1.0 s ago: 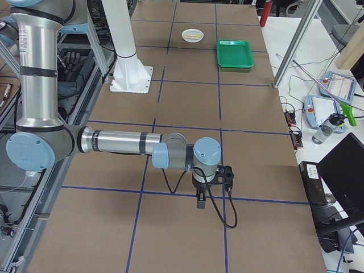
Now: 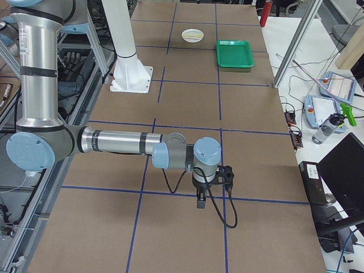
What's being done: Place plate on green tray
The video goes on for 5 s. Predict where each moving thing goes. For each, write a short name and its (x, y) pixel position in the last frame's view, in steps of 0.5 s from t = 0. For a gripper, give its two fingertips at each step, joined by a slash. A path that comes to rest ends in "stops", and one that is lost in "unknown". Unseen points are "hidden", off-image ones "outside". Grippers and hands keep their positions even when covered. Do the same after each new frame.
white plate with yellow cutlery: (193, 36) (193, 36) (193, 36) (193, 36) (197, 35) (202, 35) (217, 42) (233, 51) (233, 53) stops
right gripper: outside (196, 20)/(196, 18) (196, 28)/(196, 26) (195, 31)/(196, 30) (199, 31)/(199, 30) (204, 30)/(204, 29) (218, 36)/(218, 35) (233, 43)/(233, 42) (231, 34)/(231, 32) (228, 25)/(228, 23) outside

